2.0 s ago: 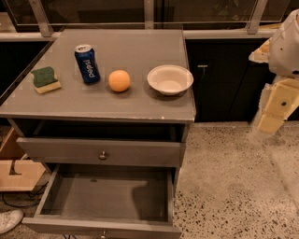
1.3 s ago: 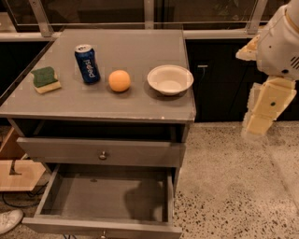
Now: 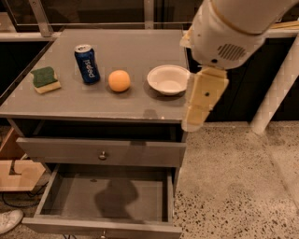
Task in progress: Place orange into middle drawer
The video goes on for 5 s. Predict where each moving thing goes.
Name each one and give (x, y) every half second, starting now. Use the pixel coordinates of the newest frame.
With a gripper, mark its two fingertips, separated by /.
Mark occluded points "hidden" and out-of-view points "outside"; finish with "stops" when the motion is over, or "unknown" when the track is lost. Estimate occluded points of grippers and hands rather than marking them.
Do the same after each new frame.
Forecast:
robot gripper: (190, 129)/(181, 43) (173, 118)/(169, 39) (168, 116)/(164, 40) (162, 112)/(161, 43) (156, 108)/(157, 46) (145, 103)/(147, 48) (124, 96)/(124, 46) (125, 97)/(125, 47) (122, 96)/(122, 48) (118, 95)/(118, 50) (114, 94)/(114, 52)

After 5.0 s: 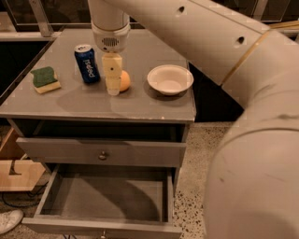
orange: (120, 81) (120, 81) (120, 81) (120, 81) (120, 81) (120, 81) (120, 80) (120, 79) (121, 77) (122, 73) (125, 64)
robot gripper: (114, 94)/(114, 52) (111, 96)/(113, 56) (109, 98)/(112, 60) (107, 99)/(111, 62) (112, 98)/(116, 63) (118, 95)/(121, 66) (120, 89)/(121, 74) (120, 88)/(121, 74) (120, 87)/(121, 72) (121, 82)/(123, 68) (124, 74)/(126, 59)

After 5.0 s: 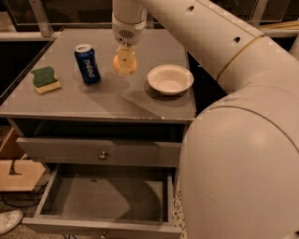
orange: (125, 64) (132, 68) (142, 75) (142, 86) (136, 96) (127, 120) (124, 128) (130, 155) (133, 181) (133, 184) (133, 194)
robot gripper: (124, 74)/(126, 59) (131, 78)/(134, 62) (140, 87)/(143, 69) (139, 98)/(144, 79) (135, 109)/(138, 89) (125, 134)/(129, 113) (122, 142)/(126, 120) (128, 170)/(132, 148) (129, 195)/(136, 174) (128, 198)/(137, 177) (126, 208)/(140, 188)

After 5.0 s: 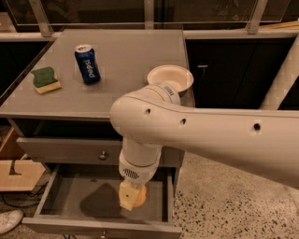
orange: (133, 194) (134, 195) (123, 199) (112, 202) (114, 197) (115, 193) (115, 192) (110, 199) (107, 202) (106, 204) (104, 205)
robot gripper: (126, 208)/(140, 188) (126, 209)/(140, 189) (115, 212)/(130, 193) (104, 213)/(120, 196) (104, 208)/(123, 193) (104, 203)/(125, 190) (104, 201)/(126, 189) (98, 207)/(120, 196) (95, 210)/(118, 199) (94, 210)/(117, 200) (92, 211)/(116, 202)

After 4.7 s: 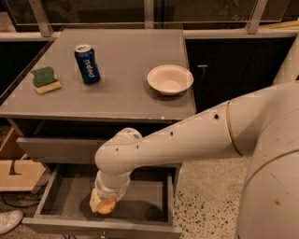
orange: (106, 204) (104, 206) (102, 208) (102, 209) (106, 211) (110, 207) (115, 204) (119, 206) (119, 207) (121, 203) (121, 203)
robot gripper: (93, 211)/(116, 201) (92, 212)/(115, 203) (90, 213)/(114, 205) (90, 213)/(114, 207) (94, 213)/(117, 210) (99, 209)/(122, 207) (105, 204)/(127, 205) (108, 205)/(129, 208) (108, 206)/(129, 209) (111, 201)/(131, 206) (111, 201)/(131, 206)

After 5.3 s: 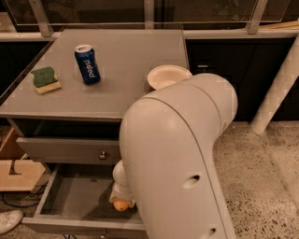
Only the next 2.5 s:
robot gripper: (111, 201)/(131, 206) (111, 201)/(131, 206) (112, 201)/(131, 206) (114, 203)/(133, 208) (111, 202)/(136, 209) (105, 200)/(140, 209)

